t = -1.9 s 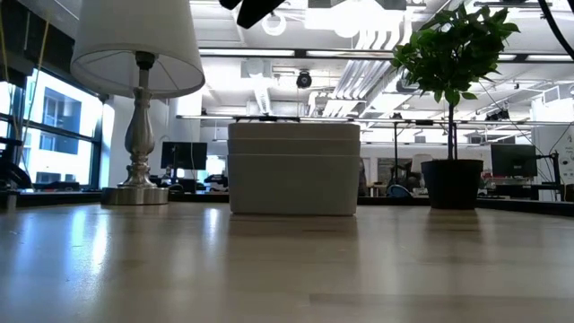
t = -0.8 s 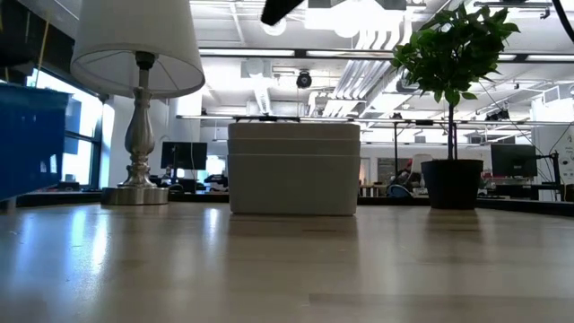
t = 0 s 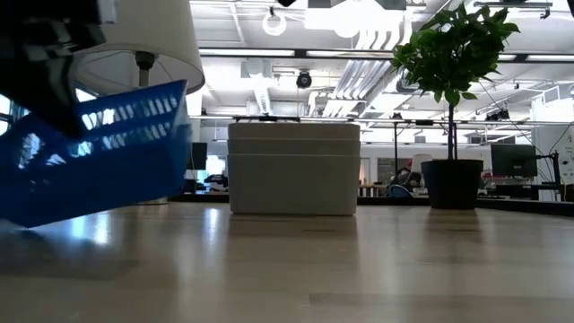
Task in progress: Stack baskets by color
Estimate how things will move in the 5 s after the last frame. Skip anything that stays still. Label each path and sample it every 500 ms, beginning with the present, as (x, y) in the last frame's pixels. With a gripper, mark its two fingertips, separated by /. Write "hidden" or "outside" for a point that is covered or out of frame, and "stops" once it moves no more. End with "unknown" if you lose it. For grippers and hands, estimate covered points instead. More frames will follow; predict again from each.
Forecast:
blue slotted plastic basket: (94, 160) (139, 119) (166, 93) (186, 98) (207, 102) (227, 106) (273, 118) (288, 114) (296, 104) (300, 86) (325, 89)
left gripper: (79, 139)/(84, 134) (121, 106)/(126, 100) (141, 89)/(145, 83) (148, 88)/(154, 80) (155, 87)/(163, 77) (161, 86)/(172, 74) (150, 58)/(165, 56) (136, 45)/(156, 47) (126, 43)/(151, 47) (132, 44)/(155, 49) (160, 48)/(178, 53)
right gripper: (279, 1)/(286, 6) (213, 8)/(245, 28) (223, 30)/(253, 44) (240, 45)/(261, 56) (256, 60)/(270, 68) (273, 74)/(278, 81) (302, 76)/(308, 82) (307, 67)/(314, 73) (307, 56)/(313, 63) (309, 41)/(314, 47) (330, 46)/(334, 52)

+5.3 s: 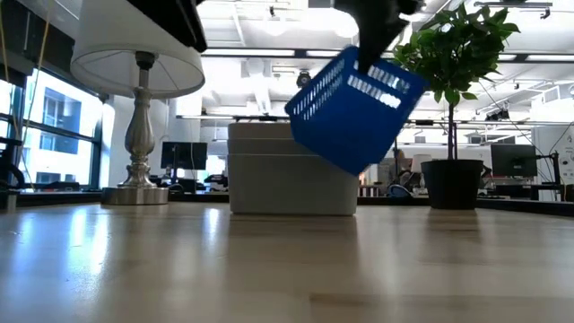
blue slotted plastic basket: (357, 109) (376, 104) (361, 75) (330, 57) (299, 38) (316, 24) (406, 16) (495, 8) hidden hidden hidden
left gripper: (189, 47)/(203, 52) (228, 44)/(233, 40) (212, 9)/(237, 4) outside outside outside outside outside outside outside outside
right gripper: (360, 68)/(363, 74) (379, 66)/(384, 73) (370, 48)/(374, 55) (345, 33)/(350, 39) (321, 18)/(326, 24) (307, 9)/(312, 14) outside outside outside outside outside

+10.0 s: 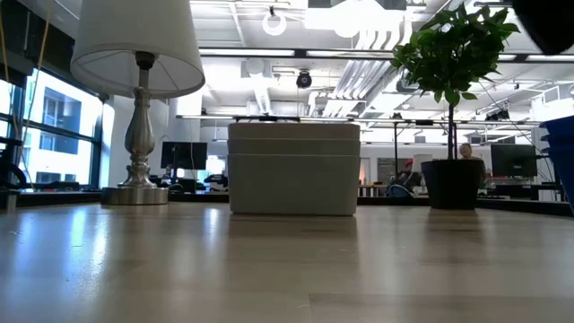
blue slotted plastic basket: (562, 153) (541, 161) (516, 170) (473, 175) (440, 176) (427, 176) (427, 176) (413, 176) (390, 177) (363, 177) (330, 176)
blue slotted plastic basket: (563, 165) (542, 176) (516, 185) (473, 188) (439, 186) (426, 186) (426, 186) (413, 186) (390, 186) (363, 186) (330, 186)
blue slotted plastic basket: (564, 177) (542, 189) (516, 199) (473, 200) (439, 197) (425, 196) (425, 196) (412, 196) (389, 196) (363, 195) (330, 195)
right gripper: outside outside (469, 149)/(480, 151) (368, 151)/(379, 154) (336, 146)/(354, 149) (362, 119)/(379, 129) (453, 113)/(471, 122) (492, 139)/(512, 145) (481, 171)/(502, 178) (462, 189)/(483, 196) (428, 185)/(451, 193)

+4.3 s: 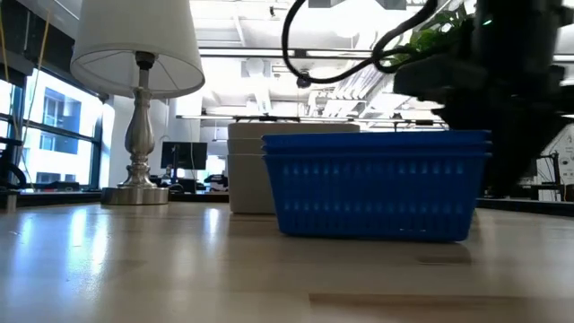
blue slotted plastic basket: (377, 177) (343, 176) (310, 176) (283, 176) stops
blue slotted plastic basket: (377, 187) (343, 186) (310, 185) (283, 185) stops
blue slotted plastic basket: (376, 196) (343, 195) (310, 194) (283, 194) stops
left gripper: outside outside outside outside outside outside (82, 52)/(90, 47) (82, 67)/(90, 61) (80, 70)/(88, 64) (84, 65)/(91, 57) (94, 68)/(101, 54)
right gripper: (475, 190)/(496, 197) (442, 186)/(464, 195) (408, 183)/(432, 192) (379, 169)/(403, 180) (368, 118)/(385, 133) (360, 76)/(371, 95) outside (416, 11)/(416, 25) (432, 25)/(438, 20) (452, 49)/(459, 35) (462, 69)/(468, 61)

